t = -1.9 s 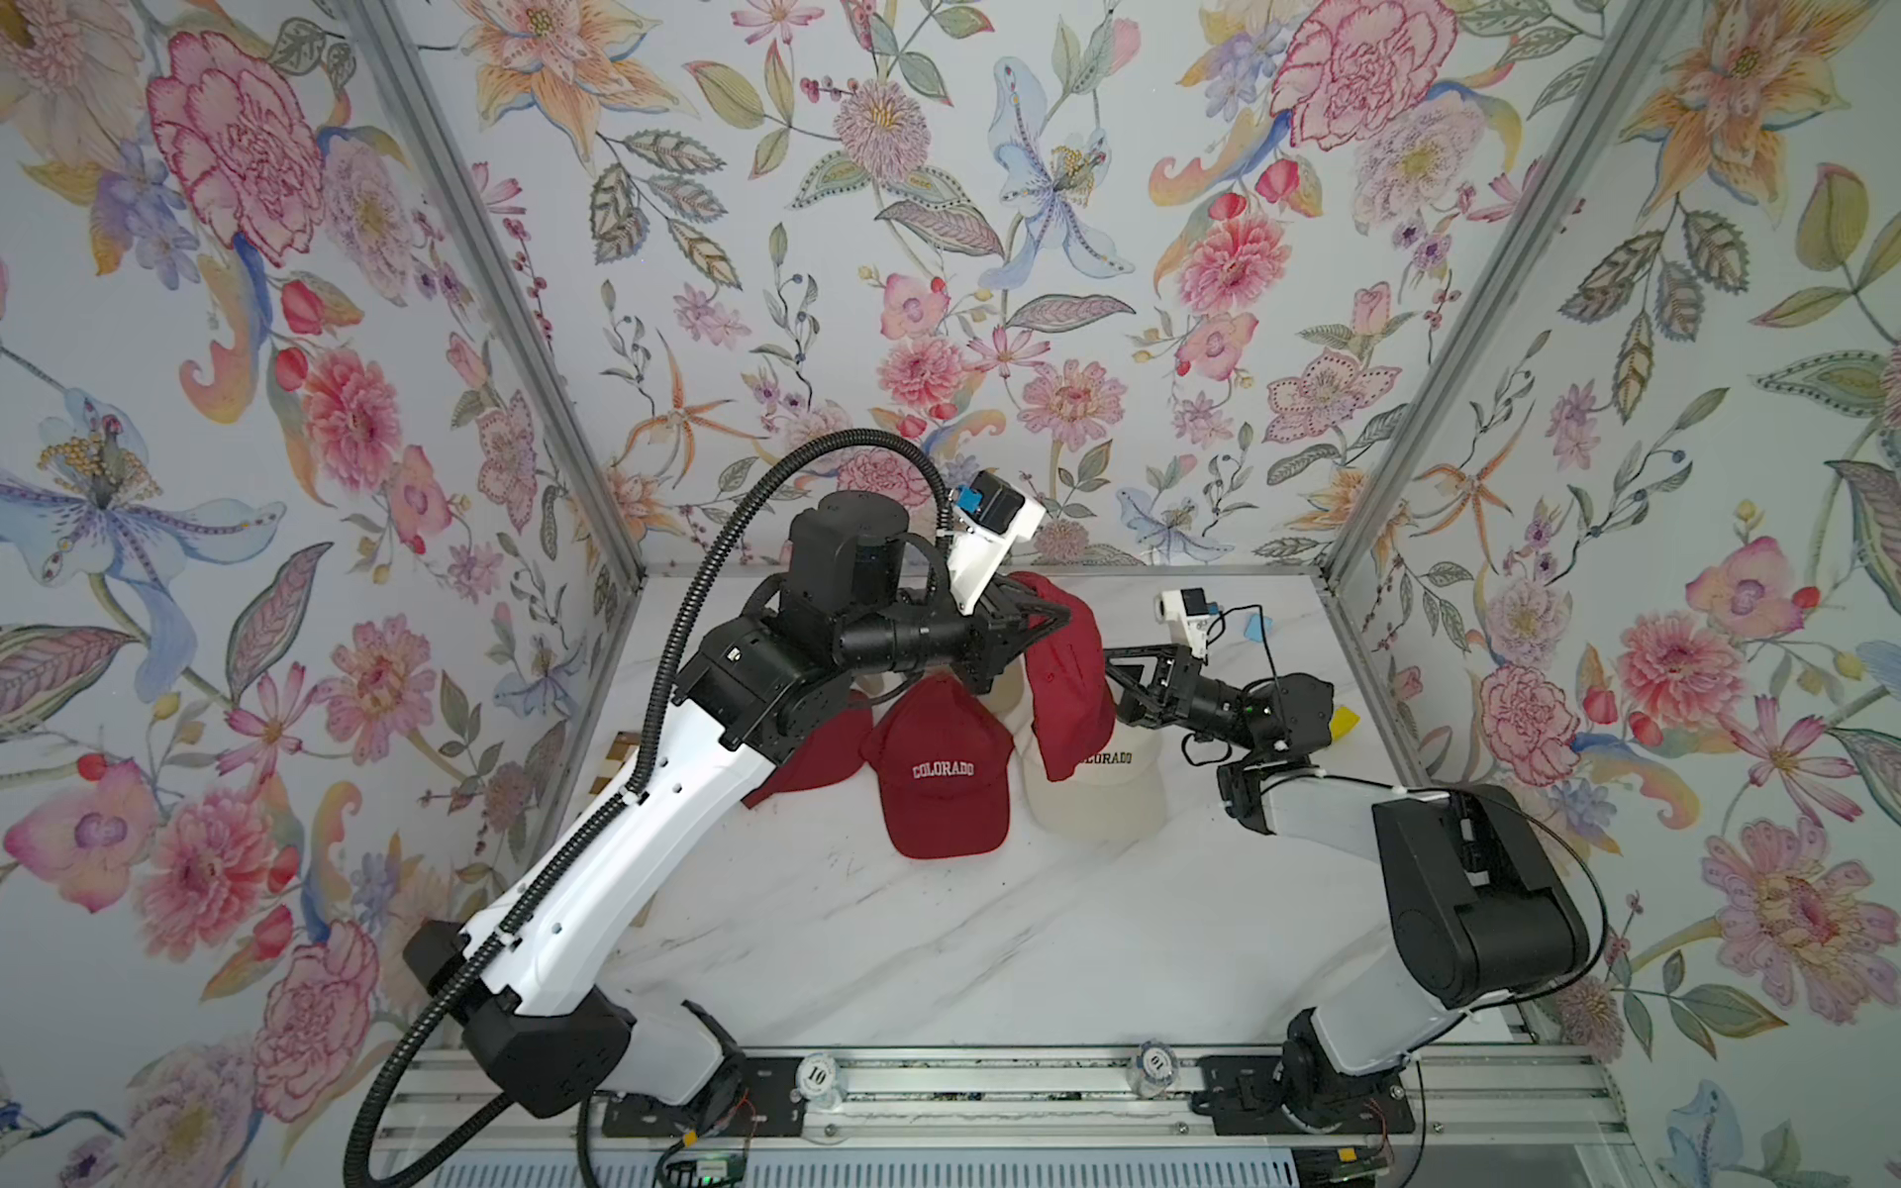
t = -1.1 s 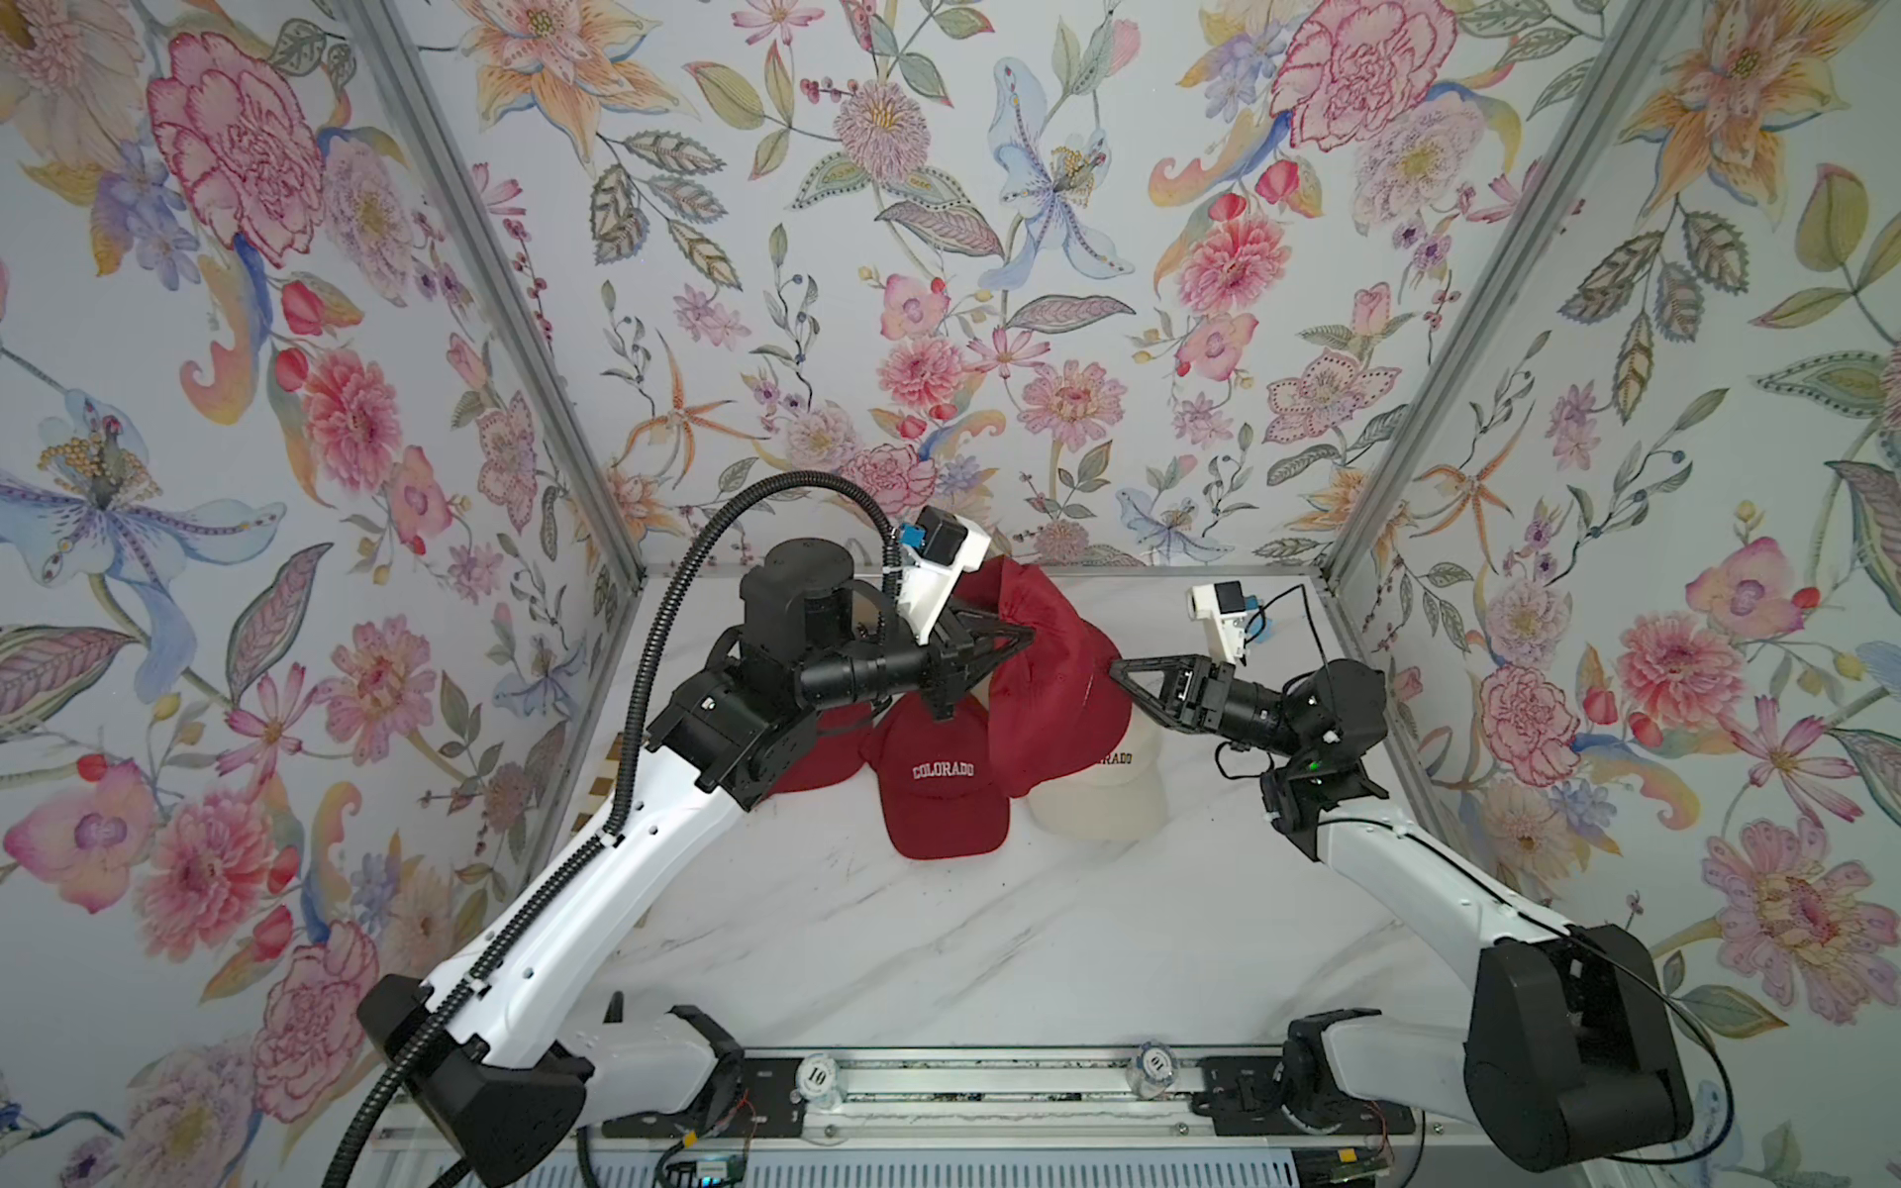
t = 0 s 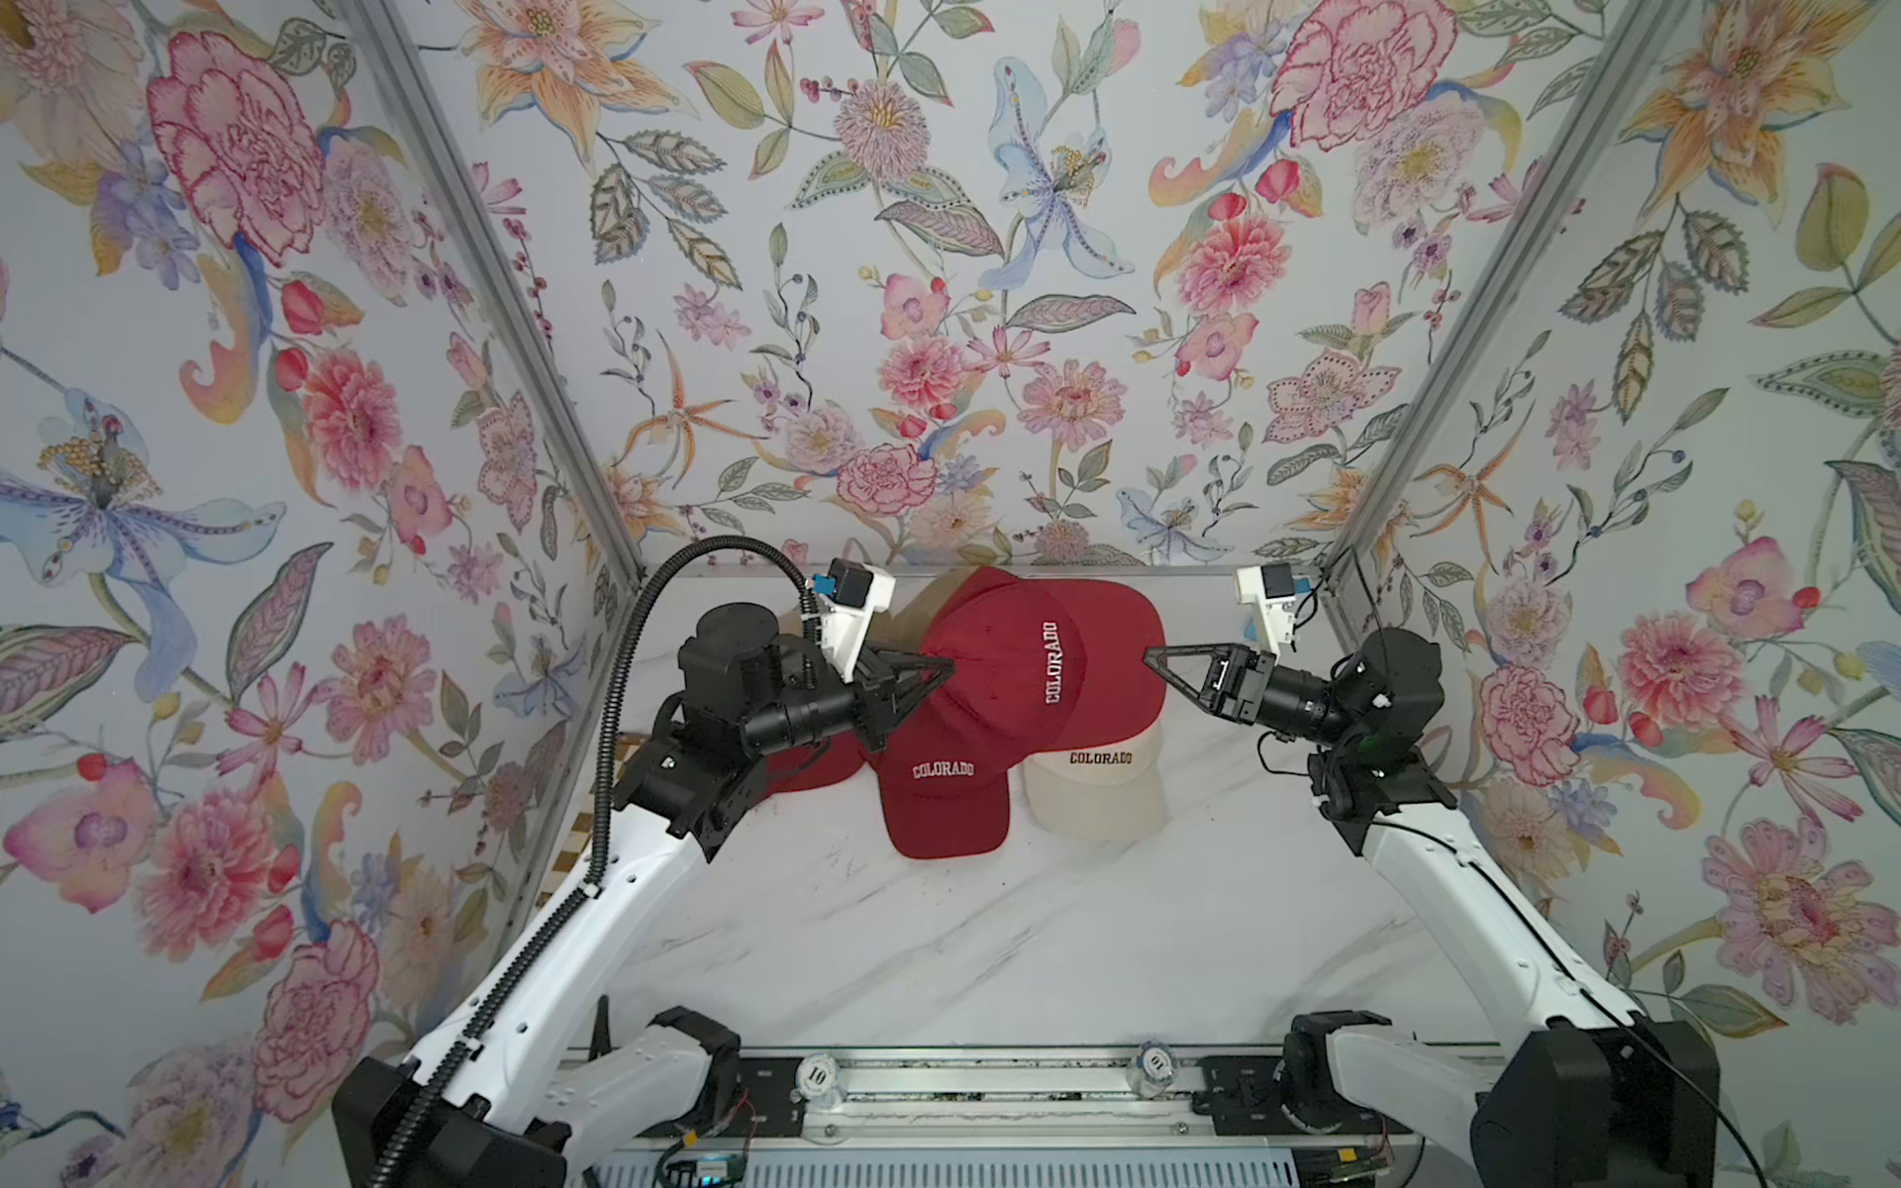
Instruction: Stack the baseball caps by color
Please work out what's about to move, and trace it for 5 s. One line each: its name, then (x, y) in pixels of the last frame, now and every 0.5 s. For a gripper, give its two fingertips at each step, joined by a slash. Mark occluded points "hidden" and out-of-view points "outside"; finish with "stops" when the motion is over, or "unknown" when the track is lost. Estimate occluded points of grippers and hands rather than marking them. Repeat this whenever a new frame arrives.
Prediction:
red Colorado baseball cap: (1037, 665) (1043, 653) (1040, 655) (1038, 656) (1037, 655) (1037, 653) (1037, 656) (1025, 663) (965, 680) (942, 736) (942, 749)
robot's left gripper: (946, 661)/(950, 664) (930, 653)/(967, 688) (923, 657)/(964, 685) (933, 674)/(968, 692) (942, 655)/(970, 674) (951, 646)/(967, 661) (957, 654)/(963, 659) (960, 640)/(962, 642) (959, 614)/(964, 617) (967, 666)/(971, 671) (979, 678)/(984, 683)
robot's right gripper: (1148, 654)/(1148, 654) (1154, 640)/(1154, 640) (1152, 636)/(1152, 636) (1147, 639)/(1147, 639) (1142, 641)/(1142, 641) (1142, 642)/(1142, 642) (1137, 651)/(1137, 651) (1134, 655)/(1135, 656) (1109, 671)/(1138, 654) (1003, 737)/(1038, 661) (964, 714)/(990, 657)

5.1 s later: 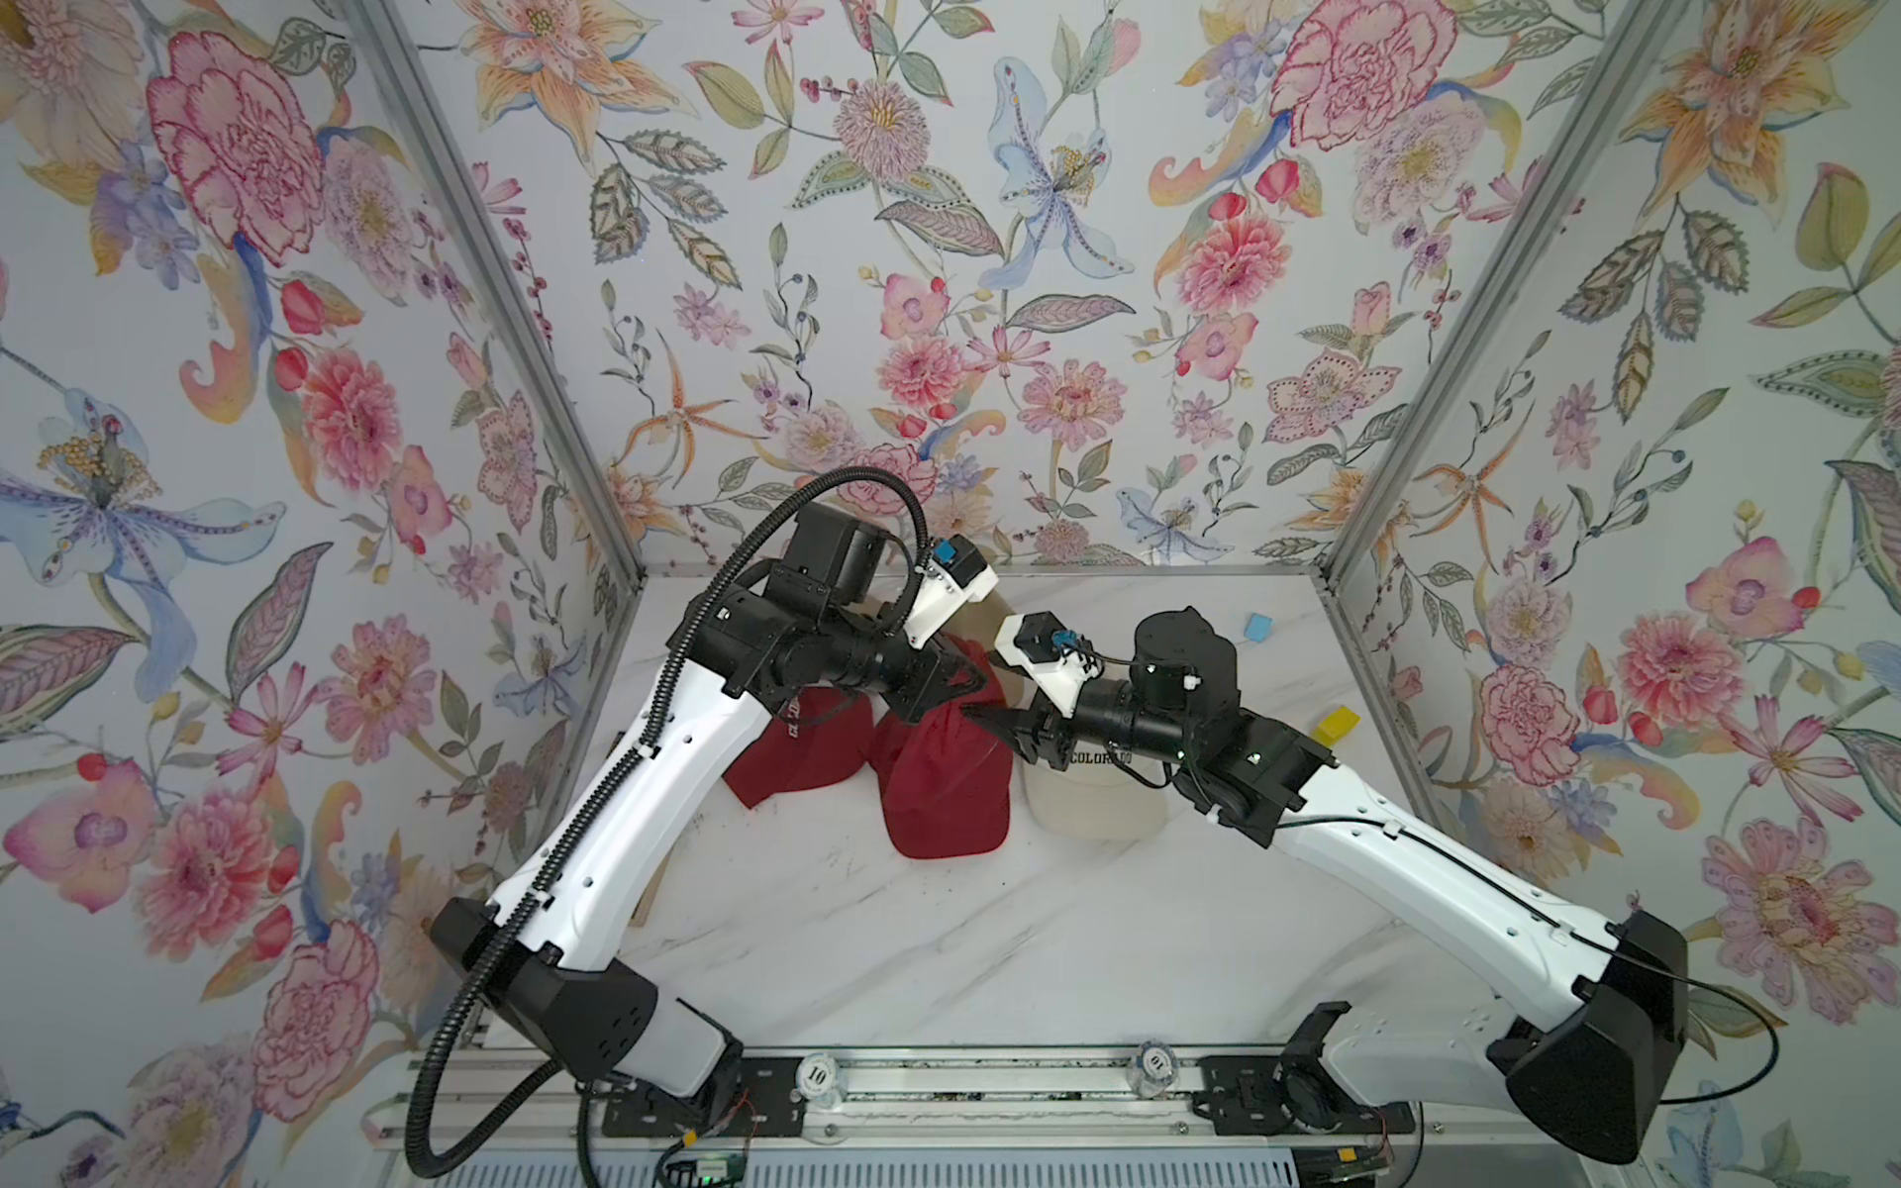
robot's left gripper: (980, 679)/(984, 683) (982, 678)/(987, 683) (921, 608)/(981, 658) (684, 619)/(791, 636) (718, 691)/(813, 702) (755, 691)/(843, 708) (779, 685)/(863, 705) (786, 683)/(869, 704) (786, 681)/(869, 703) (762, 679)/(845, 696) (656, 691)/(740, 677)
robot's right gripper: (963, 708)/(986, 659) (970, 689)/(971, 686) (978, 687)/(980, 685) (1010, 634)/(1013, 634) (961, 691)/(964, 692) (945, 690)/(948, 691) (946, 695)/(949, 696) (940, 703)/(943, 704) (935, 710)/(951, 712) (911, 719)/(983, 722) (934, 684)/(1012, 679)

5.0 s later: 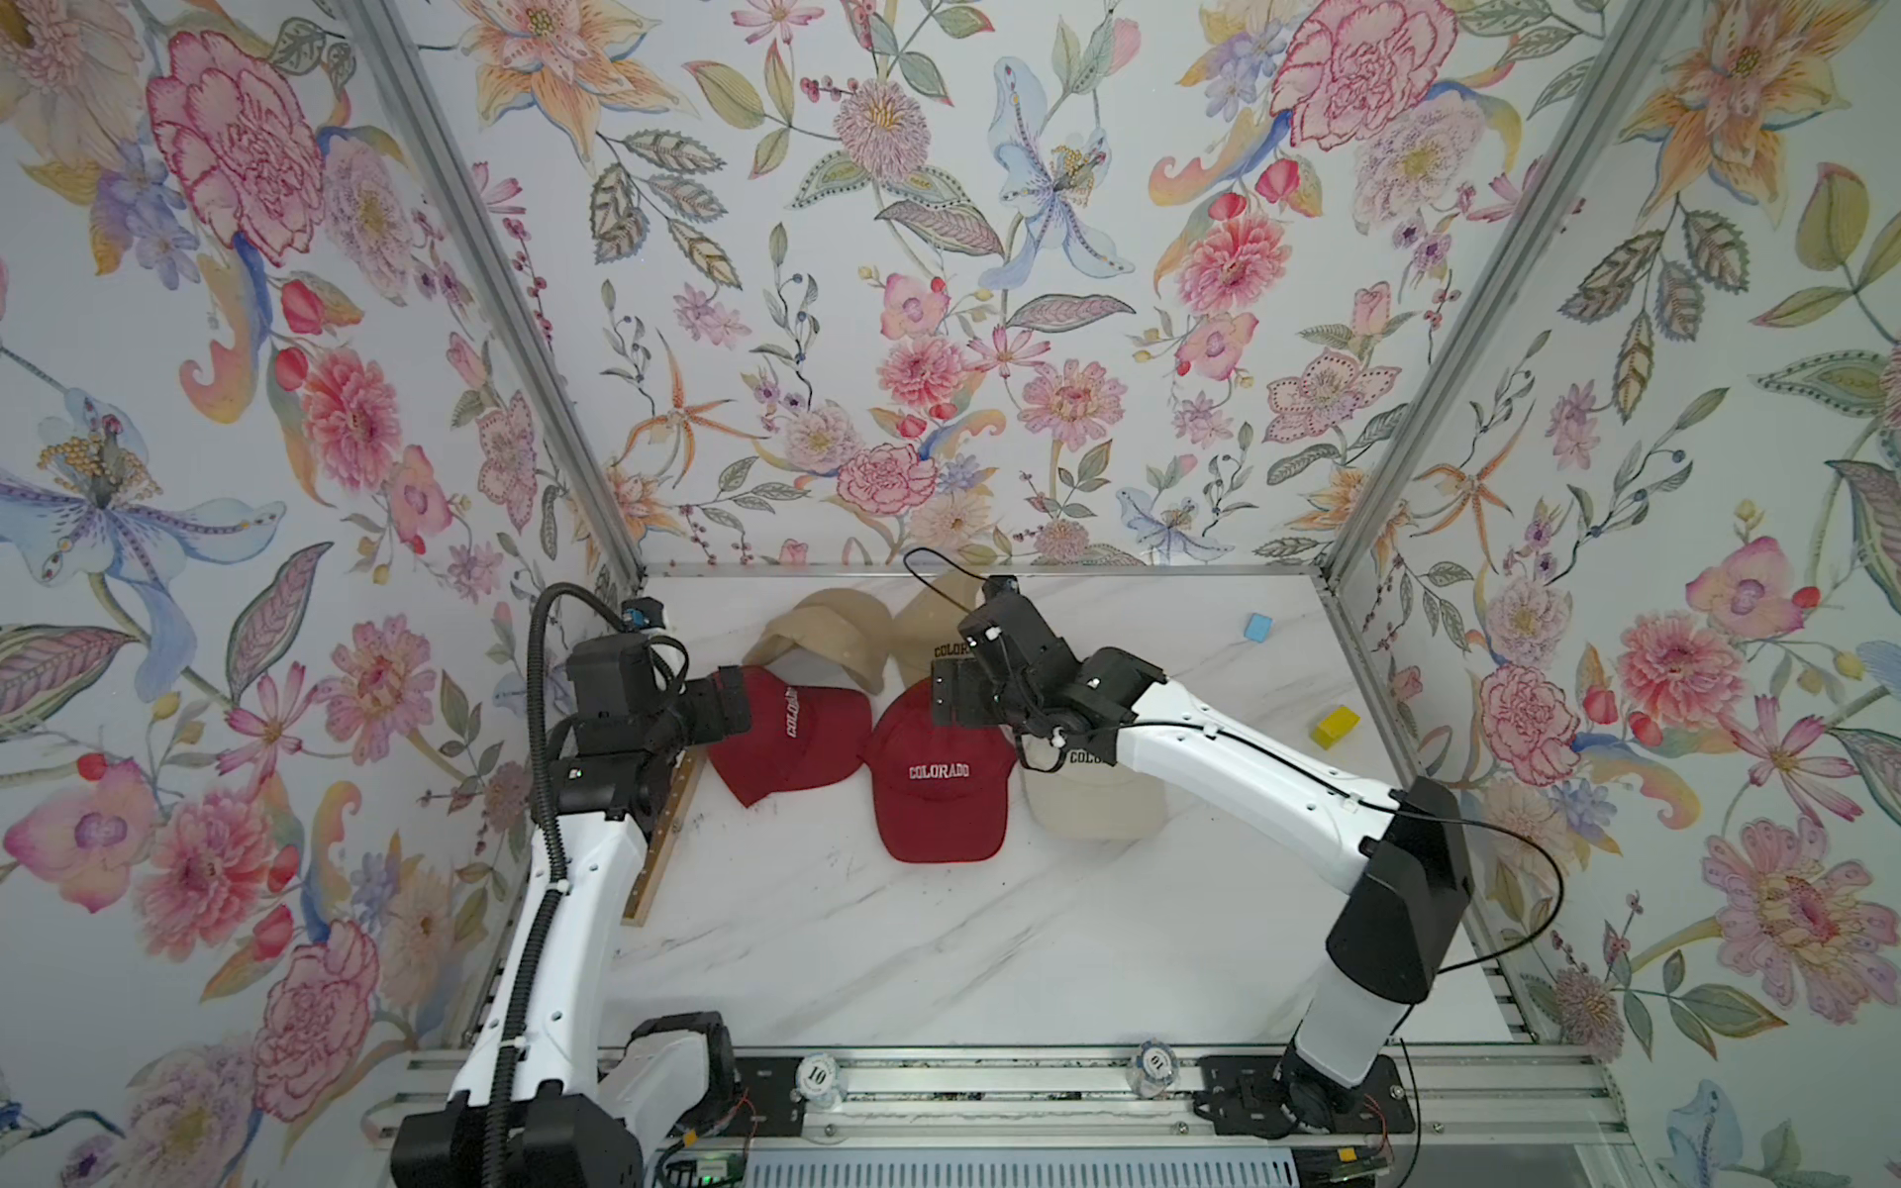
red Colorado baseball cap: (790, 734) (790, 734) (790, 734) (790, 734) (785, 732) (767, 724) (721, 696) (786, 641) (867, 636) (932, 648) (964, 669)
robot's left gripper: (656, 691)/(740, 677) (670, 733)/(741, 719) (672, 713)/(736, 702) (689, 709)/(738, 699) (707, 711)/(737, 702) (700, 697)/(702, 697) (686, 647)/(688, 646) (772, 585)/(774, 585) (856, 575)/(859, 576) (924, 589)/(926, 589) (986, 619)/(988, 620)
robot's right gripper: (934, 684)/(1011, 679) (1011, 677)/(1086, 672) (1089, 657)/(1160, 658) (1118, 659)/(1188, 662) (1118, 661)/(1188, 664) (1117, 661)/(1187, 664) (1120, 665)/(1189, 667) (1104, 685)/(1161, 684) (1086, 691)/(1103, 695) (1054, 693)/(1055, 700) (1046, 685)/(1037, 693)

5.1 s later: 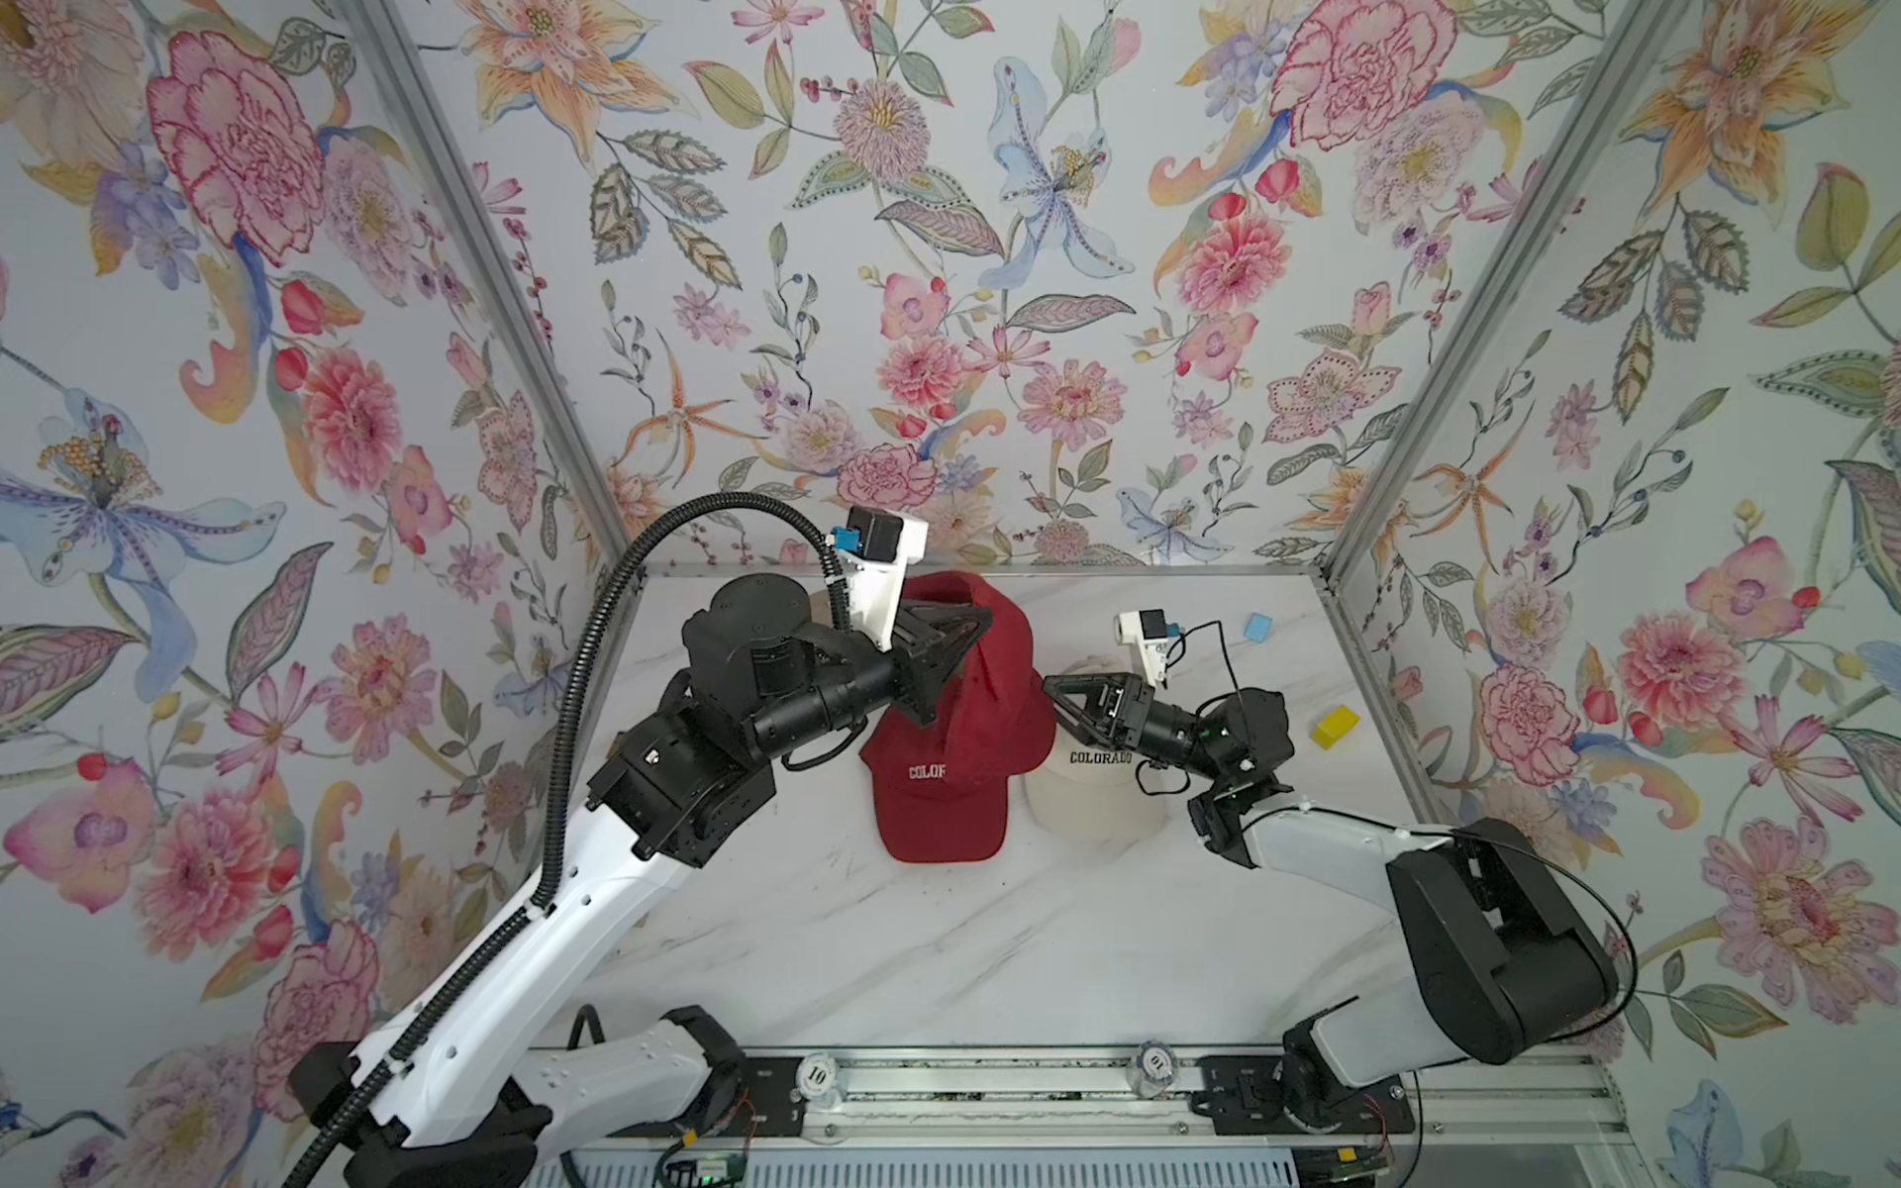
red Colorado baseball cap: (968, 674) (989, 668) (999, 665) (990, 697) (992, 693) (992, 692) (991, 692) (989, 692) (967, 702) (934, 721) (929, 737)
robot's left gripper: (989, 615)/(991, 616) (1011, 617)/(1013, 618) (936, 610)/(975, 634) (845, 622)/(922, 658) (849, 708)/(915, 730) (886, 710)/(931, 726) (895, 701)/(920, 714) (900, 699)/(909, 704) (902, 693)/(907, 696) (903, 650)/(908, 652) (939, 674)/(945, 678)
robot's right gripper: (1045, 683)/(1033, 692) (1046, 675)/(1038, 679) (1078, 667)/(1078, 667) (1082, 692)/(1082, 692) (1085, 685)/(1085, 684) (1085, 686)/(1085, 685) (1082, 686)/(1083, 686) (1081, 686)/(1081, 686) (1072, 696)/(1073, 695) (1066, 713)/(1080, 709) (1010, 744)/(1045, 682)

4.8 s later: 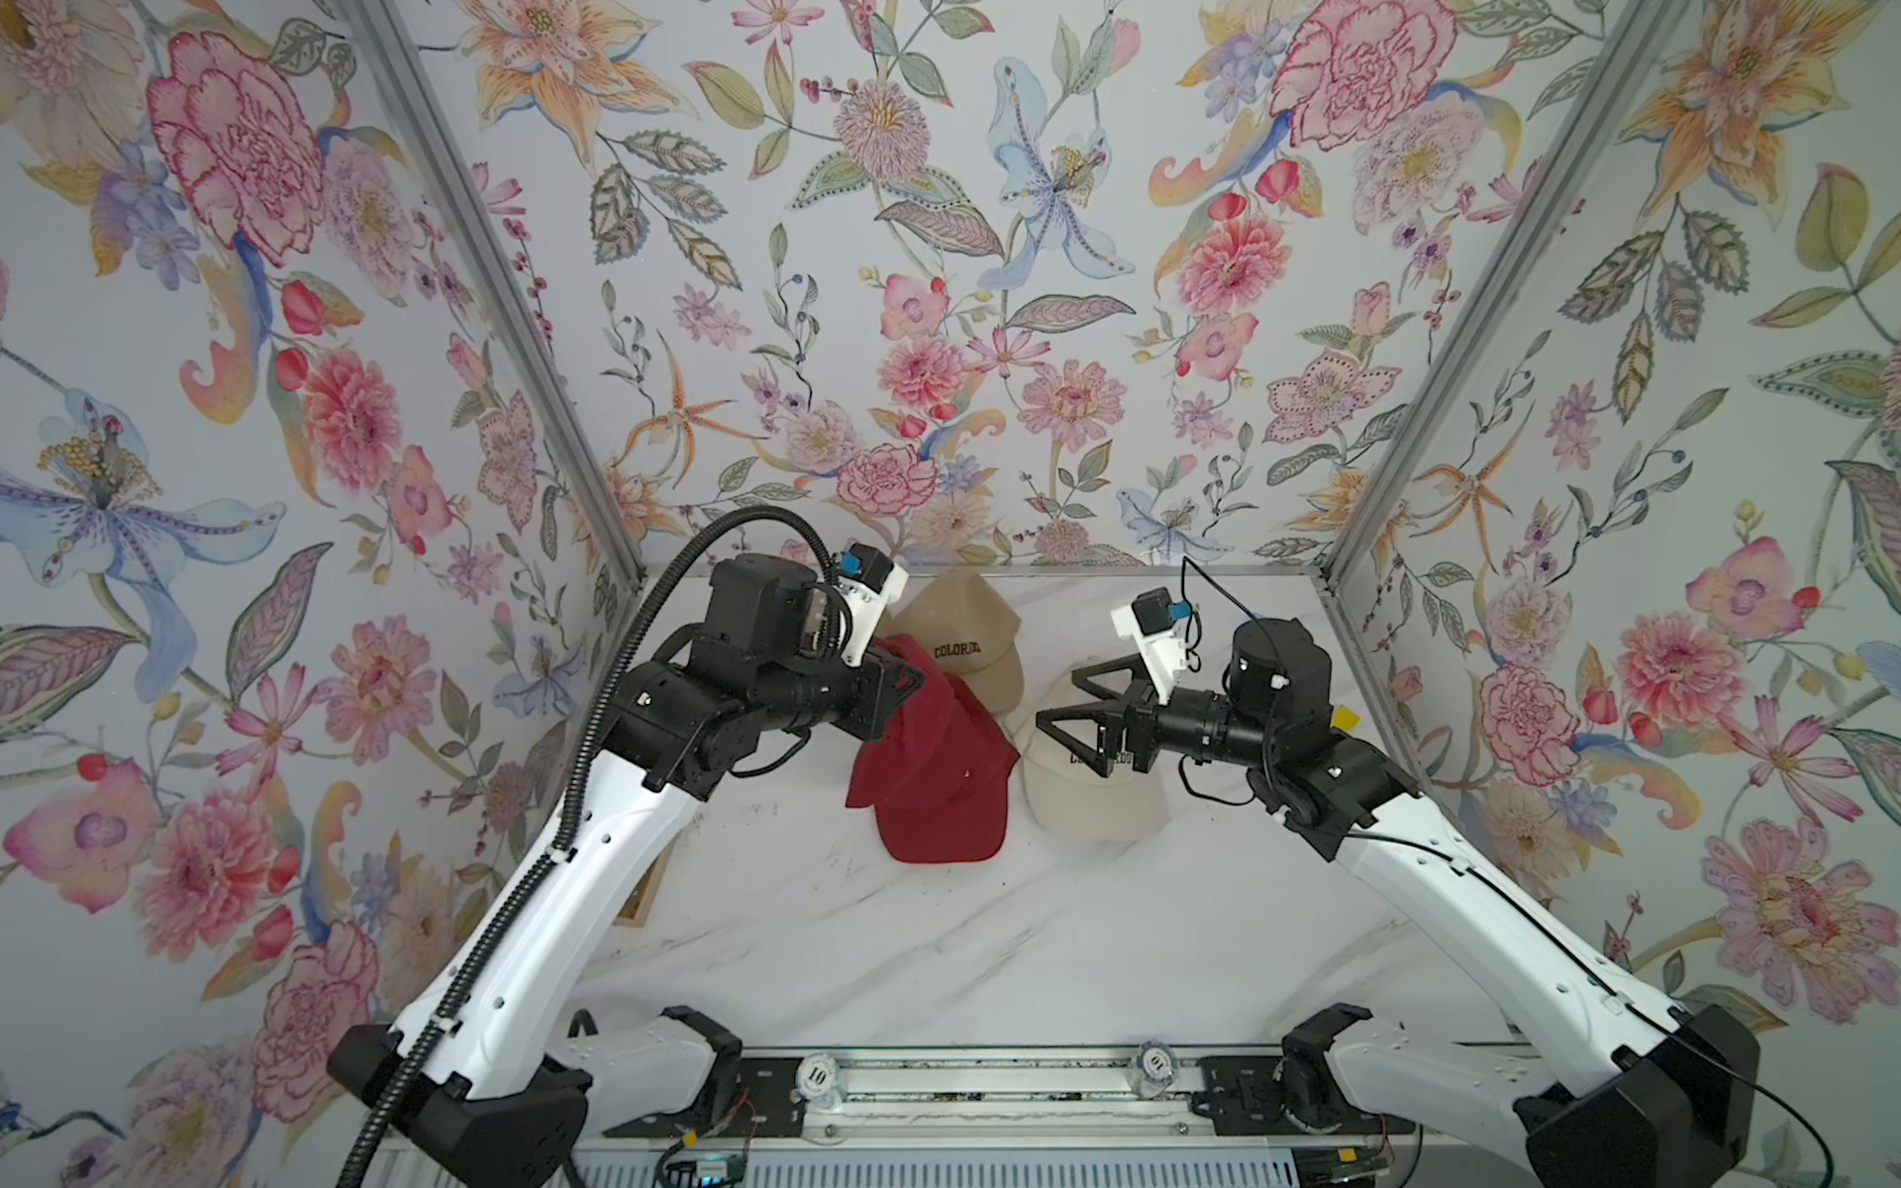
robot's left gripper: (916, 676)/(923, 678) (957, 680)/(963, 685) (975, 699)/(980, 704) (979, 699)/(984, 704) (973, 694)/(986, 707) (762, 612)/(861, 651) (718, 665)/(819, 677) (742, 687)/(836, 700) stops
robot's right gripper: (1039, 717)/(1072, 678) (984, 762)/(1018, 681) (967, 729)/(992, 668) (957, 721)/(966, 692) (962, 714)/(964, 710) (1000, 687)/(1002, 685) (995, 682)/(999, 682) (947, 695)/(950, 695) (944, 695)/(948, 695) (938, 708)/(941, 709) (908, 709)/(980, 717)

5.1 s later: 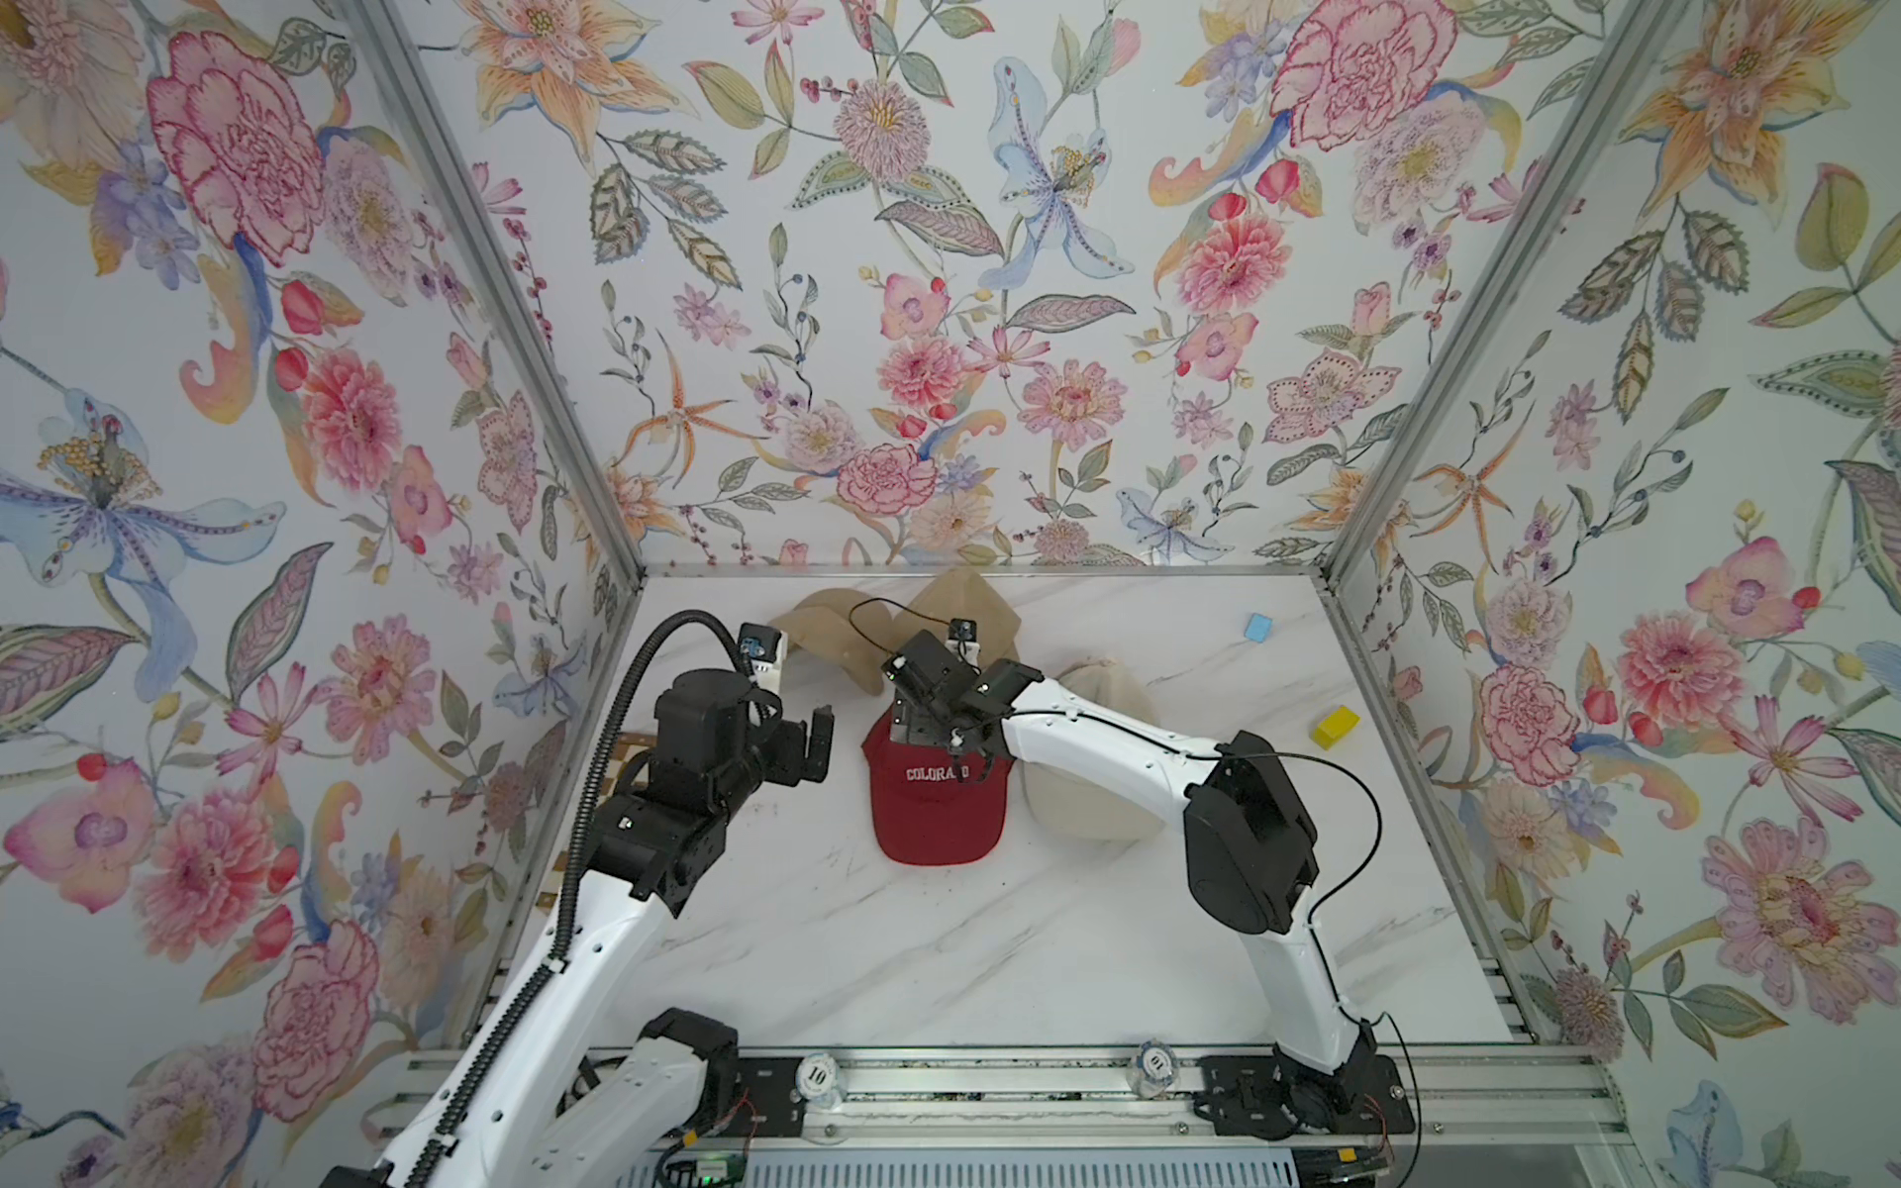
tan Colorado baseball cap: (956, 639) (956, 639) (956, 639) (956, 639) (956, 639) (955, 638) (953, 637) (951, 636) (947, 618) (942, 597) (995, 545)
robot's left gripper: (740, 693)/(827, 711) (748, 696)/(833, 715) (743, 701)/(829, 718) (772, 650)/(854, 658) (887, 546)/(951, 581) (915, 560)/(957, 596) (924, 548)/(966, 586) (943, 576)/(959, 590) (947, 583)/(948, 585) (942, 534)/(944, 535) (966, 492)/(968, 493)
robot's right gripper: (909, 713)/(981, 720) (907, 718)/(978, 724) (905, 722)/(976, 724) (964, 651)/(1037, 650) (1060, 629)/(1116, 631) (1070, 637)/(1122, 641) (1057, 647)/(1114, 652) (1034, 650)/(1095, 652) (1033, 642)/(1094, 644) (1027, 650)/(1090, 649) (1067, 666)/(1125, 667)

